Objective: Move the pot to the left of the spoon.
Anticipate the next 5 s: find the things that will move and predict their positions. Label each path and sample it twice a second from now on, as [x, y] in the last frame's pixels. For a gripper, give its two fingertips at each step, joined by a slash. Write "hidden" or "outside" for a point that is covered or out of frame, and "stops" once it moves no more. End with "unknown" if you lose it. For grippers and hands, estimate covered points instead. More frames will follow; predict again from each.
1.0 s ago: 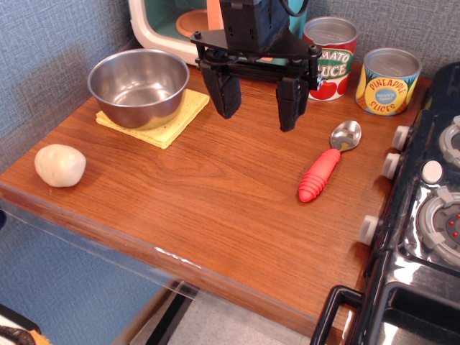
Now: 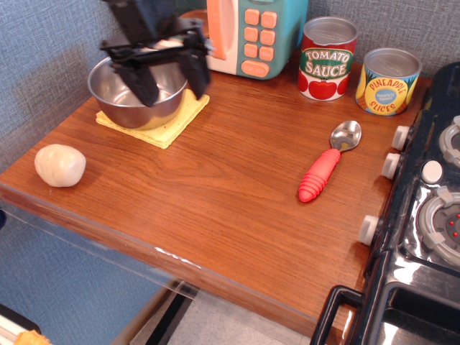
silver metal pot: [139, 89] [139, 89] [139, 89] [138, 89] [135, 87] [133, 86] [195, 75] [242, 103] [253, 112] [257, 118] [257, 119]
black robot gripper: [149, 105]/[201, 98] [144, 81]/[190, 78] [169, 78]/[211, 84] [155, 103]/[191, 109] [169, 104]/[186, 114] [168, 89]/[181, 97] [229, 74]/[241, 82] [275, 103]/[287, 111] [289, 129]/[304, 137] [285, 131]/[325, 137] [247, 85]/[299, 89]

